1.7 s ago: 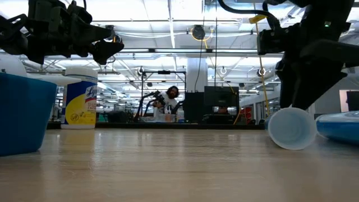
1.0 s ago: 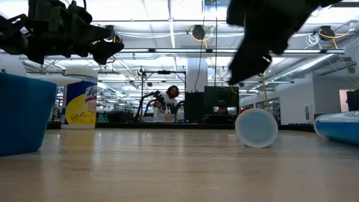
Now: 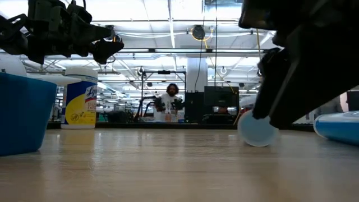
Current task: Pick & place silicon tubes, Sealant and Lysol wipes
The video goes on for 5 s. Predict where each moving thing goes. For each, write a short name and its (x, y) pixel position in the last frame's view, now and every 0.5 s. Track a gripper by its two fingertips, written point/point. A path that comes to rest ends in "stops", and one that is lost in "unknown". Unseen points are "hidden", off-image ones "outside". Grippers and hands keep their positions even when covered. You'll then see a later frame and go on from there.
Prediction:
blue and white sealant tube: (256, 127) (260, 126) (265, 125) (272, 125) stops
robot's right gripper: (271, 121)/(256, 116) (293, 132)/(289, 114) (289, 114)/(290, 97) (266, 81)/(278, 75) (263, 105)/(276, 99) (262, 116)/(276, 110) (264, 130)/(279, 125) (262, 135)/(279, 131) stops

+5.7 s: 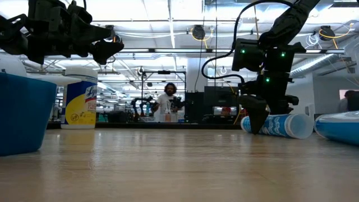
blue and white sealant tube: (274, 125) (274, 125) (273, 125) (273, 125) (274, 125) (270, 125) (260, 125) (256, 95) hidden hidden hidden
robot's right gripper: (259, 135)/(274, 130) (261, 134)/(279, 130) (262, 134)/(277, 130) (262, 133)/(275, 130) (261, 132)/(272, 129) (266, 142)/(276, 139) (257, 143)/(265, 140) (229, 94)/(234, 100) outside outside outside

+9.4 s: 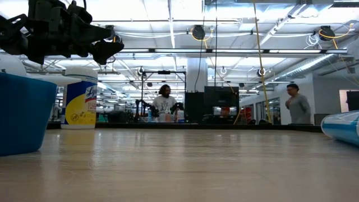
blue and white sealant tube: (346, 127) (330, 127) (324, 127) (321, 127) (321, 127) (322, 127) (331, 127) (339, 127) (340, 127) (339, 127) (333, 127)
clear plastic bin: (357, 79) (352, 84) stops
robot's right gripper: outside outside outside outside (321, 24)/(321, 24) (278, 87)/(278, 87) (306, 108)/(306, 108) (287, 124)/(287, 124) (331, 79)/(331, 79) outside (350, 124)/(350, 124)

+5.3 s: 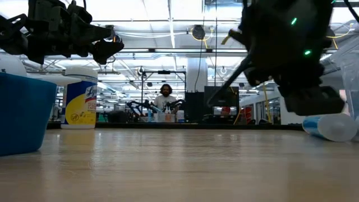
blue and white sealant tube: (326, 126) (326, 126) (312, 126) (307, 125) (292, 125) (282, 124) (274, 124) (269, 124) (270, 124) (274, 124) (279, 124)
robot's right gripper: (292, 106)/(292, 106) (337, 97)/(337, 97) (340, 123)/(340, 123) (275, 111)/(275, 111) (279, 103)/(274, 95) (267, 99)/(269, 93) (276, 102)/(279, 97) (270, 104)/(276, 101) (264, 102)/(274, 100) (268, 99)/(273, 97) (272, 100)/(275, 100)

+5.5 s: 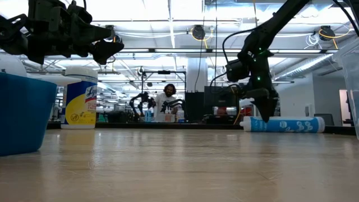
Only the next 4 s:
blue and white sealant tube: (283, 125) (288, 125) (262, 124) (302, 54) (337, 2) hidden hidden hidden hidden
robot's right gripper: (268, 118)/(272, 116) (280, 133)/(279, 130) (247, 136)/(245, 136) (212, 38)/(195, 61) outside outside outside outside outside

